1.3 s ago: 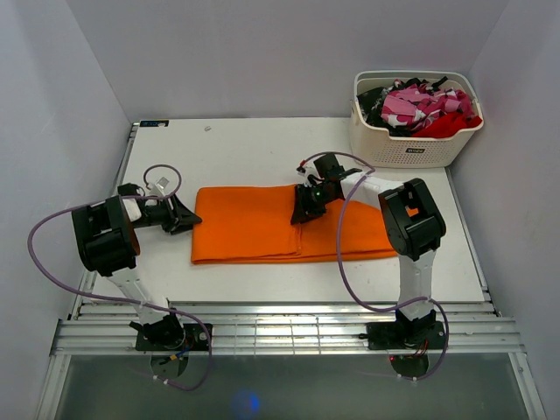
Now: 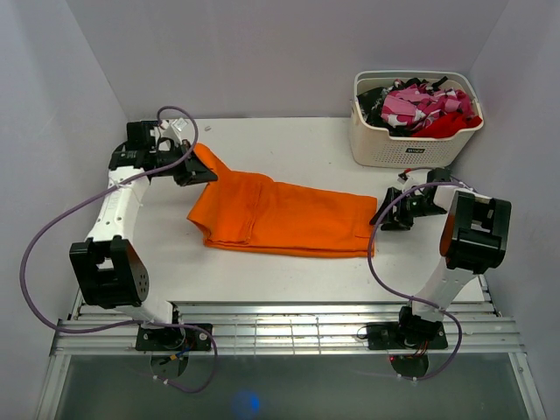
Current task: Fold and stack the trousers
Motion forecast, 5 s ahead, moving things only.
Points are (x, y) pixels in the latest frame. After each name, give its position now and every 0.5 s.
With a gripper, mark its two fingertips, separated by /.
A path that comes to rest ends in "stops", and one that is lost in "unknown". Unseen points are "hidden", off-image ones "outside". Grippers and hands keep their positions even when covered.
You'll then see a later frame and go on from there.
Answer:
orange trousers: (278, 214) (296, 217) (305, 223) (308, 221) (310, 221) (311, 221) (313, 221) (313, 221) (314, 221) (316, 218) (318, 217)
robot's left gripper: (217, 177)/(217, 177) (283, 181)/(283, 181) (326, 208)/(326, 208) (352, 210)/(352, 210) (362, 209)/(362, 209) (365, 211)/(365, 211) (368, 209)/(368, 209) (364, 208)/(379, 201) (302, 185)/(319, 181) (273, 230)/(279, 225) (258, 232)/(265, 226)
robot's right gripper: (370, 223)/(381, 228) (367, 226)/(368, 226) (365, 228)/(365, 228) (362, 230)/(362, 230) (359, 232)/(359, 233) (360, 232)/(360, 232) (360, 232)/(360, 232) (363, 230)/(370, 233) (373, 198)/(389, 198) (338, 246)/(348, 251) (343, 238)/(355, 241)

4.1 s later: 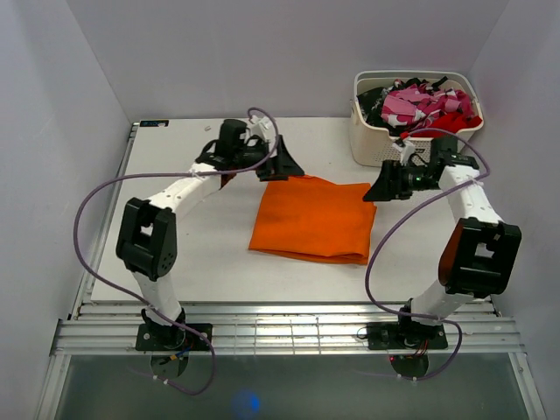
orange trousers: (314, 220) (316, 218) (319, 217) (308, 212) (289, 206) (258, 201) (214, 196) (209, 189) (196, 160) (188, 142) (186, 137)
robot's left gripper: (290, 179)/(305, 175) (270, 236)/(276, 230) (254, 224)/(264, 218) (297, 188)/(320, 191) (295, 215)/(321, 218) (207, 196)/(231, 191) (186, 188)/(212, 187) (197, 210)/(223, 207) (177, 173)/(201, 172) (172, 154)/(195, 154) (169, 148)/(192, 150)
robot's right gripper: (363, 199)/(376, 198) (339, 246)/(348, 252) (345, 235)/(358, 236) (356, 249)/(366, 248) (367, 227)/(382, 224) (388, 222)/(406, 220) (388, 220)/(406, 219) (389, 215)/(408, 215) (391, 212)/(411, 213) (392, 212)/(412, 213) (394, 207)/(414, 207)

